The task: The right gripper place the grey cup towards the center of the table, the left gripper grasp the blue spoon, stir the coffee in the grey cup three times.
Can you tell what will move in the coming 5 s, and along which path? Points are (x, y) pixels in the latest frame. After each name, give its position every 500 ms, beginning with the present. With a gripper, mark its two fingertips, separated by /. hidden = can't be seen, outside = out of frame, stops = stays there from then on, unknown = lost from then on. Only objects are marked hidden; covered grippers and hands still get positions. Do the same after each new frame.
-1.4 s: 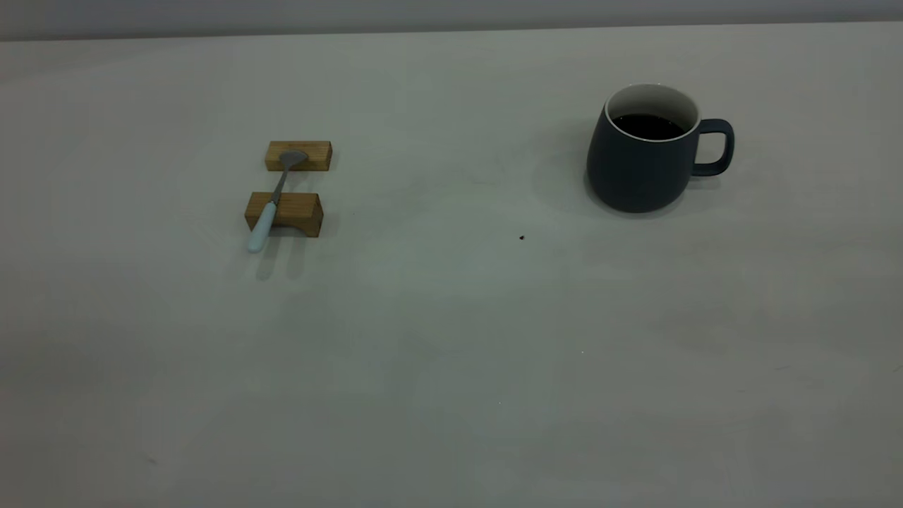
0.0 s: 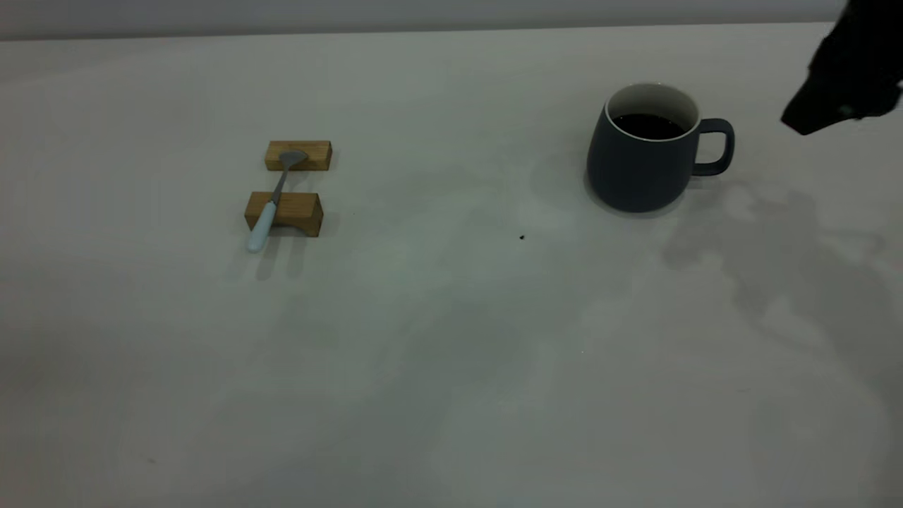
dark grey cup: (652, 148) (652, 148) (652, 146) (650, 144) (638, 143) (595, 147) (523, 158) (476, 166) (456, 166) (451, 160) (456, 153)
robot's right gripper: (798, 124)/(821, 73) (754, 164)/(771, 120) (740, 174)/(749, 130) (737, 160)/(742, 113) (701, 194)/(702, 148) (639, 197)/(641, 153) (572, 217)/(577, 172) (522, 240)/(529, 194) (506, 242)/(513, 195) (500, 223)/(514, 177) (514, 202)/(545, 167)

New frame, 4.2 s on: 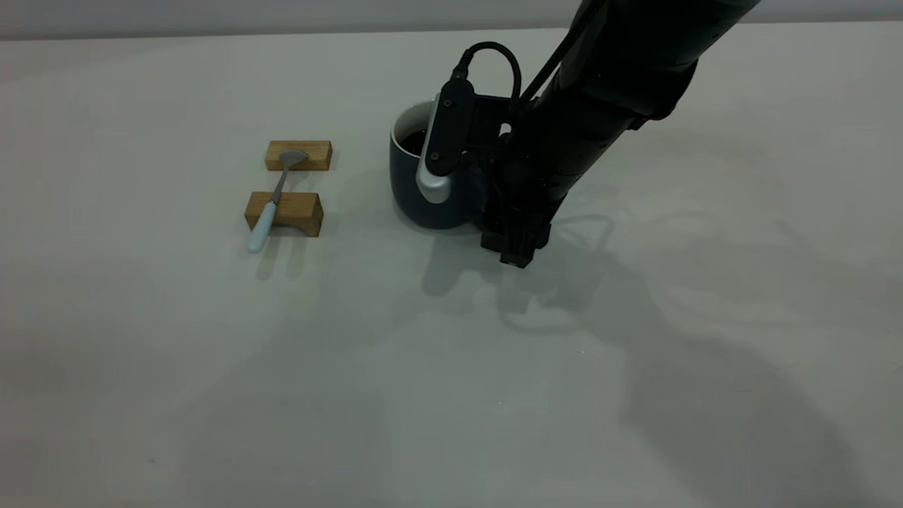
dark grey cup: (447, 165) (453, 158) (457, 152) stops
robot's right gripper: (497, 238)/(504, 190) (513, 209)/(535, 167) (512, 201)/(546, 168) (541, 184)/(577, 155) (585, 202)/(620, 174) (586, 97)/(629, 113) outside outside outside outside outside

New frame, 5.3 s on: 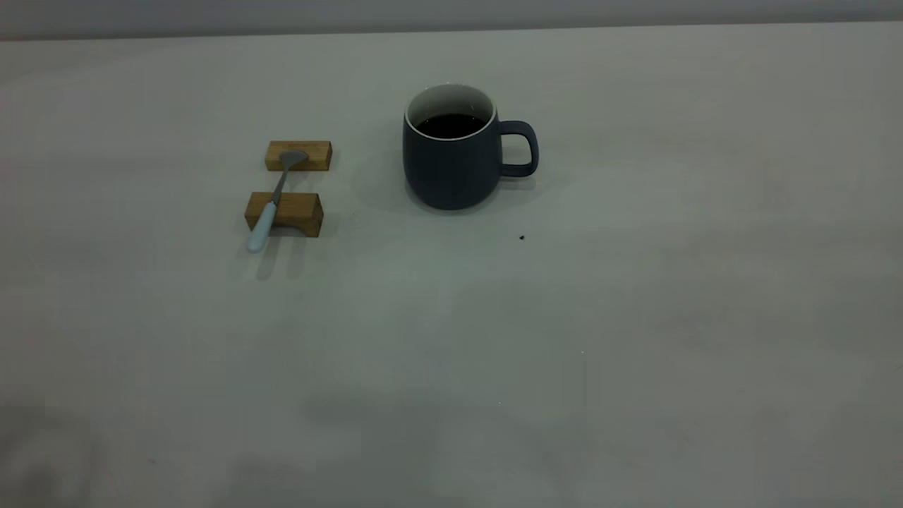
blue-handled spoon: (275, 202) (275, 202) (275, 202) (275, 202) (275, 202) (276, 130) (277, 57) (305, 16) (367, 15) (429, 14) (461, 57)
robot's left gripper: outside outside/(76, 158) (191, 177)/(256, 178) (224, 194)/(285, 193) (236, 222)/(295, 222) (262, 226)/(275, 226) (240, 99)/(255, 95) outside outside outside (487, 12)/(482, 3)

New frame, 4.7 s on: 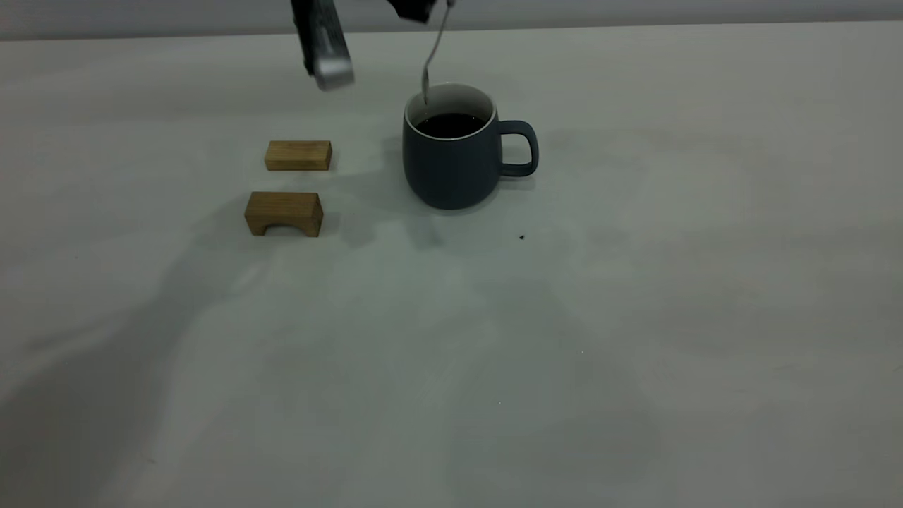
blue-handled spoon: (443, 28) (471, 73) (450, 87) (483, 99) (463, 91) (462, 101) (465, 105) (464, 91) (464, 107) (473, 111) (482, 109)
robot's left gripper: outside (494, 45)/(489, 37) (451, 59)/(446, 51) (511, 70)/(507, 62) (490, 60)/(486, 52) (499, 61)/(495, 53) (476, 77)/(473, 70) (505, 68)/(500, 61) (506, 75)/(503, 67) (485, 96)/(480, 80) (488, 89)/(478, 56)

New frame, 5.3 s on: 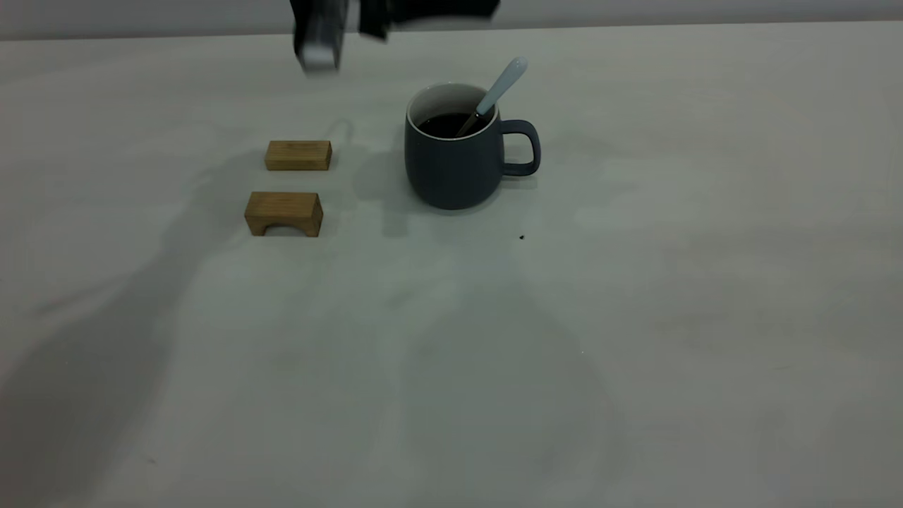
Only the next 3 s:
robot's left gripper: (478, 4)/outside outside outside outside outside outside outside

